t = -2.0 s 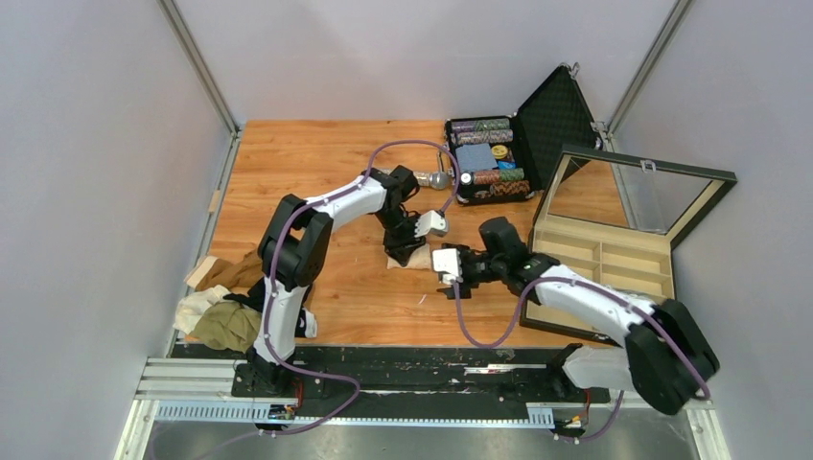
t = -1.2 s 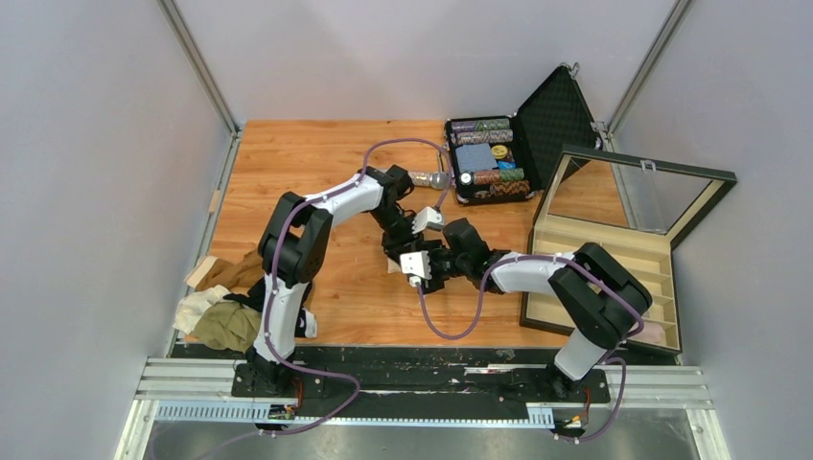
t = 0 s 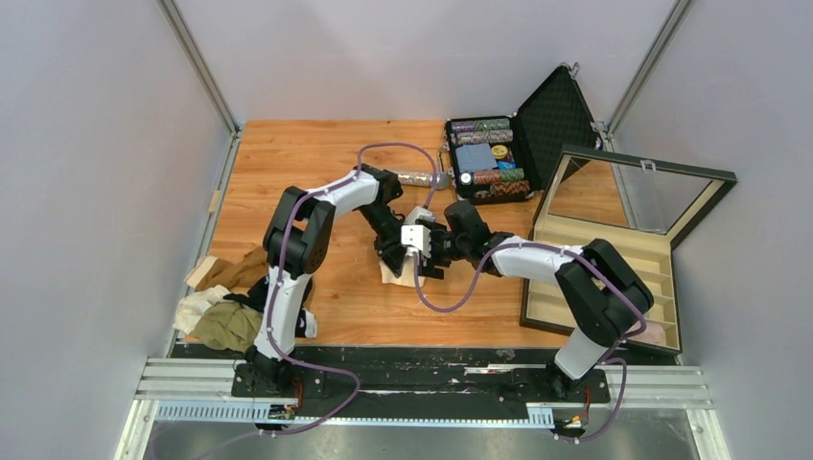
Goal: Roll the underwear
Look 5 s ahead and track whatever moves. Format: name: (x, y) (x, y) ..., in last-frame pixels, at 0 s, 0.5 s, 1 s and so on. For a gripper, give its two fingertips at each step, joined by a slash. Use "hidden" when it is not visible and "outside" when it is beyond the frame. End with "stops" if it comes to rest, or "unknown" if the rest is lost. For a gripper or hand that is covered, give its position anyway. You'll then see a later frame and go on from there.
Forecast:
robot's right gripper: (415, 270)/(415, 241) (413, 281)/(411, 253) (410, 287)/(408, 259) (410, 287)/(408, 259) (411, 295)/(407, 267) (406, 289)/(405, 264) (408, 289)/(403, 258) (403, 285)/(398, 261) (408, 283)/(405, 266) (408, 290)/(402, 268) (403, 287)/(399, 271)

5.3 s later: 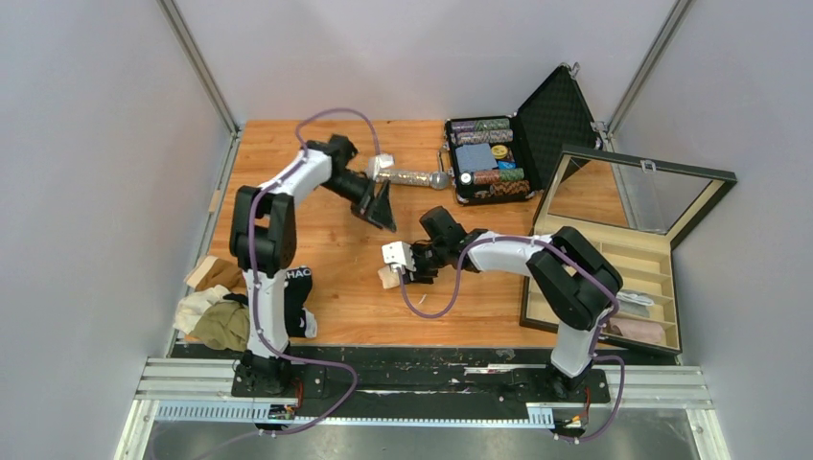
beige underwear: (403, 276) (442, 234) (524, 235) (570, 264) (569, 277) (566, 283) stops
robot's left gripper: (384, 228)/(396, 230) (348, 177)/(371, 189) (363, 177)/(384, 181) (373, 177)/(390, 181) (372, 181)/(389, 186) (369, 189)/(387, 194) stops
robot's right gripper: (406, 280)/(403, 265) (427, 230)/(429, 213) (536, 250)/(545, 236) (574, 282)/(581, 267) (571, 291)/(574, 276) (569, 289)/(570, 274) (562, 297)/(563, 282) (559, 297)/(560, 284) (558, 298)/(560, 286) (563, 299)/(565, 284) (569, 297)/(572, 278)

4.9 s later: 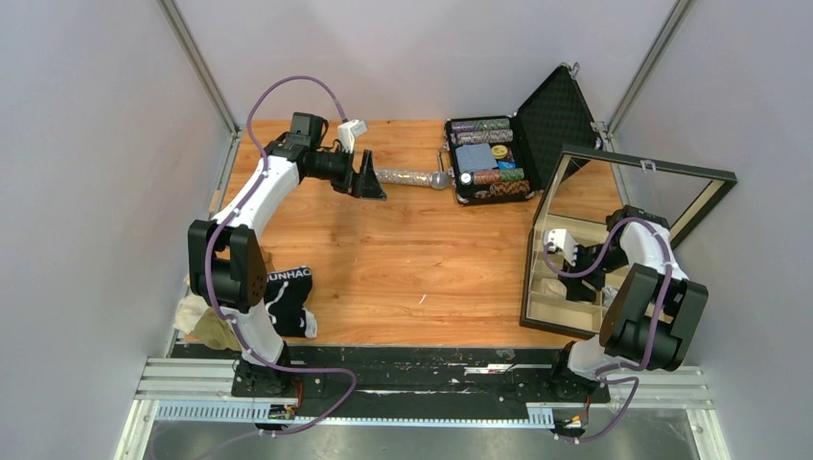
robot's left gripper: (369, 191)/(387, 197) (371, 190)/(388, 195) (371, 190)/(388, 195) (371, 193)/(388, 198) (371, 194)/(388, 198) (371, 196)/(388, 200) (365, 183)/(384, 190) (310, 133)/(344, 146) (286, 185)/(317, 197) (266, 256)/(287, 262) (283, 276)/(287, 277)
robot's right gripper: (567, 299)/(571, 279) (576, 279)/(580, 260) (562, 286)/(565, 274) (561, 295)/(564, 284) (557, 298)/(562, 285) (569, 276)/(575, 259) (542, 243)/(548, 224) (473, 175)/(500, 151) (466, 162)/(500, 146) (457, 184)/(487, 168) (456, 190)/(484, 173)

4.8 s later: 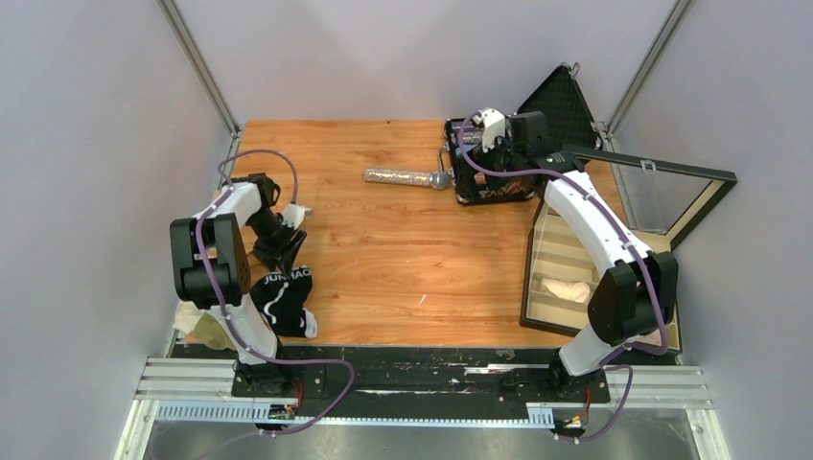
black boxer briefs with white trim: (282, 302) (286, 301) (350, 249) (369, 245) (388, 242) (380, 294) (380, 296) (380, 296) (375, 278) (391, 254) (404, 256)
robot's left gripper: (275, 270)/(289, 276) (296, 267)/(296, 267) (342, 219)/(342, 219) (372, 219)/(372, 219) (382, 228)/(382, 228) (372, 227)/(374, 254) (330, 256)/(346, 254) (349, 263)/(358, 262) (355, 246)/(355, 246) (367, 174)/(367, 174) (381, 195)/(381, 195)
robot's right gripper: (457, 189)/(485, 172) (457, 191)/(484, 173) (440, 199)/(456, 181) (414, 219)/(421, 201) (427, 230)/(429, 205) (439, 244)/(442, 220) (434, 241)/(438, 220) (435, 240)/(439, 219) (438, 243)/(443, 222) (441, 237)/(448, 215) (459, 225)/(469, 196)

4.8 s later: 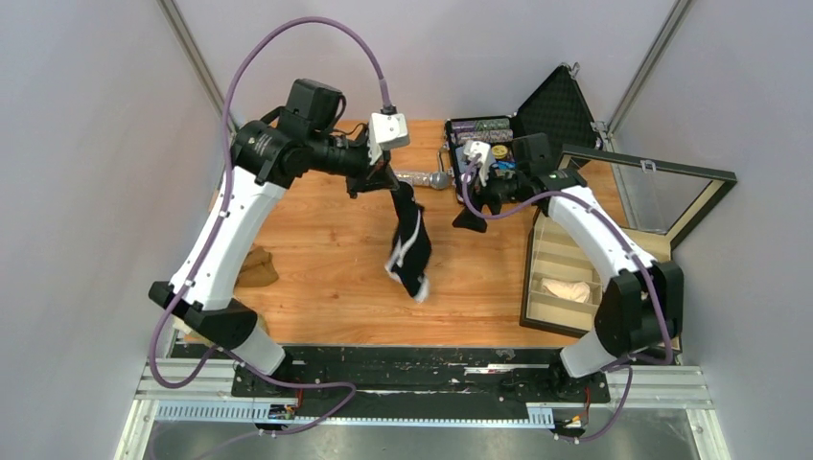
black boxer briefs with white trim: (409, 244) (395, 281) (381, 315) (381, 315) (389, 301) (404, 266) (411, 237) (407, 229) (409, 252) stops
robot's left gripper: (397, 184)/(397, 184) (343, 246)/(343, 246) (329, 257)/(329, 257) (336, 254)/(336, 254) (339, 255)/(339, 255) (351, 228)/(351, 228) (356, 204)/(356, 204) (343, 214)/(343, 214) (358, 223)/(358, 223) (355, 217)/(355, 217) (360, 216)/(360, 216)
robot's right gripper: (453, 224)/(462, 198) (451, 238)/(459, 214) (432, 264)/(442, 252) (439, 295)/(451, 294) (440, 281)/(441, 281) (458, 241)/(459, 240) (465, 206)/(466, 206) (469, 218)/(470, 217) (463, 226)/(464, 226) (463, 215)/(474, 209) (377, 237)/(379, 225)

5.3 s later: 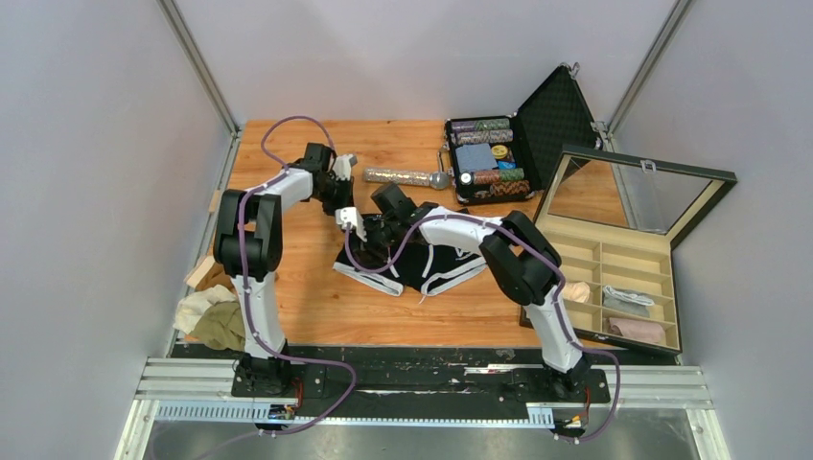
black boxer briefs with white trim: (410, 252) (410, 252) (409, 252) (399, 252) (384, 254) (403, 245) (412, 242) (415, 243) stops
robot's left gripper: (355, 218)/(355, 218) (352, 220)/(352, 220) (352, 222)/(352, 222) (347, 221)/(347, 221) (345, 197)/(345, 197) (383, 188)/(383, 188) (406, 180)/(406, 180) (433, 197)/(433, 197) (444, 202)/(444, 202) (445, 203)/(445, 203) (448, 208)/(450, 208)
robot's right gripper: (357, 268)/(356, 257) (334, 274)/(332, 261) (332, 276)/(331, 266) (328, 267)/(328, 266) (321, 247)/(321, 246) (373, 235)/(373, 234) (404, 226)/(404, 225) (420, 246)/(421, 245) (435, 254)/(435, 253) (439, 262)/(439, 261) (447, 277)/(449, 271)

